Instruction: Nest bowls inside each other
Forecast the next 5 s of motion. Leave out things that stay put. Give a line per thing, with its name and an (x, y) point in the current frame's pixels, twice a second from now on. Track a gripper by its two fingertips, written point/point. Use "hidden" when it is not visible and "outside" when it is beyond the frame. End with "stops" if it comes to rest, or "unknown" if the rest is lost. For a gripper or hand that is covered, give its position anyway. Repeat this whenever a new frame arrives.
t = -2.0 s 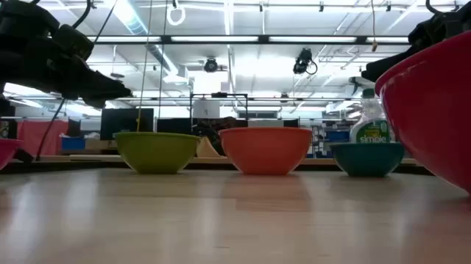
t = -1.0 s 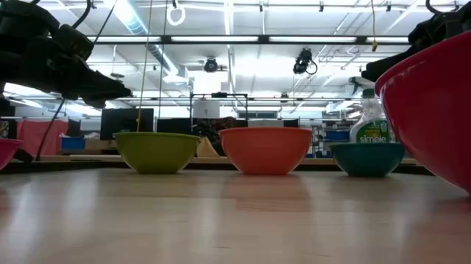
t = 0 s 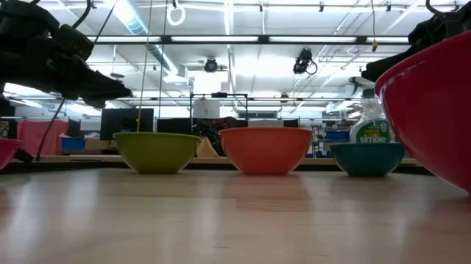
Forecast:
robot's left gripper: (129, 93)/(123, 89) (129, 93)/(123, 89) (129, 93)/(123, 89) (129, 91)/(123, 87) (133, 46)/(128, 34) (133, 41)/(128, 29) (132, 35)/(125, 25) (138, 39)/(130, 28) (134, 30)/(126, 20) (132, 49)/(125, 42) (146, 60)/(142, 56)
robot's right gripper: (369, 61)/(365, 68) (369, 61)/(365, 68) (369, 61)/(365, 68) (369, 61)/(365, 68) (376, 12)/(372, 20) (360, 26)/(360, 33) (310, 15)/(310, 23) (247, 34)/(250, 39) (207, 26)/(211, 31) (195, 26)/(200, 30) (228, 45)/(233, 47)

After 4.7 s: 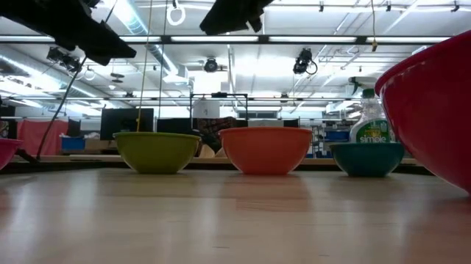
large red bowl: (436, 110) (436, 110) (436, 110) (436, 110) (436, 110) (436, 110) (436, 110) (436, 110) (435, 110) (433, 113) (428, 119)
orange bowl: (266, 150) (266, 150) (266, 150) (266, 150) (266, 150) (269, 128) (285, 51) (363, 26) (427, 42) (439, 55) hidden
robot's left gripper: (136, 55)/(128, 49) (147, 68)/(143, 65) (153, 95)/(152, 94) (158, 102)/(157, 102) (156, 102)/(156, 101) (155, 96)/(153, 96) (167, 81)/(164, 84) (158, 34)/(156, 31) (161, 35)/(160, 32) (161, 52)/(162, 50) (155, 80)/(155, 78)
robot's right gripper: (203, 22)/(208, 27) (245, 47)/(249, 48) (262, 61)/(263, 61) (266, 113)/(266, 110) (275, 149)/(273, 143) (277, 132)/(277, 132) (292, 48)/(291, 48) outside outside outside outside

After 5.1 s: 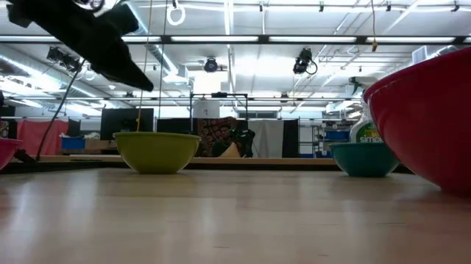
large red bowl: (428, 119) (428, 119) (428, 119) (428, 119) (427, 119) (421, 117) (415, 116) (410, 114) (407, 112) (404, 110) (403, 109)
lime green bowl: (157, 152) (156, 152) (157, 152) (186, 124) (263, 48) hidden hidden hidden hidden hidden hidden
robot's left gripper: (153, 91)/(153, 90) (160, 129)/(160, 135) (157, 153)/(156, 160) (177, 147)/(177, 147) (311, 24)/(311, 24) (466, 43)/(466, 43) outside outside outside (338, 32)/(331, 37) (221, 32)/(212, 23)
robot's right gripper: outside outside/(381, 1) outside (363, 3)/(360, 8) (376, 11)/(379, 17) outside outside outside outside/(370, 4) (371, 18)/(374, 25) (347, 86)/(351, 86)

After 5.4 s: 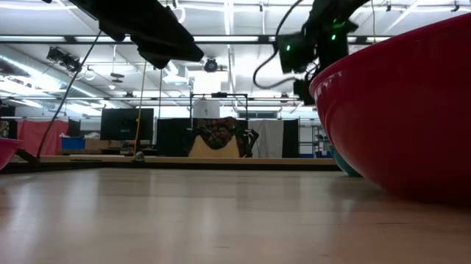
teal bowl: (367, 158) (367, 158) (355, 153) hidden (389, 20) hidden hidden hidden hidden hidden hidden
small pink bowl: (6, 153) (6, 153) (6, 153) (6, 153) (6, 153) (6, 153) (6, 153) (5, 153) (8, 155) (48, 114) (163, 38)
robot's left gripper: (201, 56)/(193, 44) (192, 60)/(182, 47) (180, 53)/(165, 40) (142, 36)/(114, 20) (98, 70)/(81, 55) (0, 94)/outside outside outside outside outside outside
robot's right gripper: (341, 135)/(351, 130) (349, 160)/(353, 157) (363, 120)/(363, 120) (419, 31)/(418, 32) outside outside outside outside outside outside/(442, 12) outside/(391, 2)

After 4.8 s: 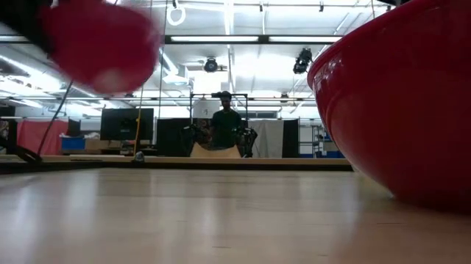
small pink bowl: (102, 47) (256, 24) (349, 10) hidden hidden hidden hidden hidden hidden hidden hidden
robot's left gripper: (55, 54)/(55, 54) outside (398, 5)/(398, 5) (436, 80)/(433, 85) (454, 5)/(462, 1) (297, 26)/(286, 22) (182, 37)/(168, 30) (123, 44)/(109, 32) (112, 46)/(97, 36) (113, 58)/(98, 50) (106, 53)/(90, 41)
robot's right gripper: (426, 2)/(408, 19) outside outside outside outside (377, 0)/(375, 11) outside/(375, 7) outside outside/(397, 9) (384, 35)/(384, 44) (375, 56)/(376, 65)

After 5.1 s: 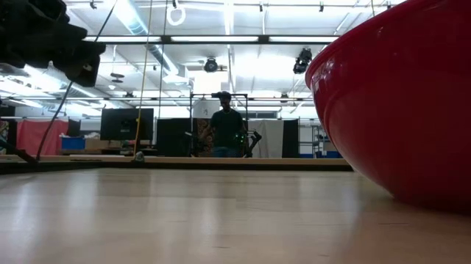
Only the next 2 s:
robot's left gripper: (103, 47)/(86, 34) (63, 20)/(34, 6) (47, 7)/outside stops

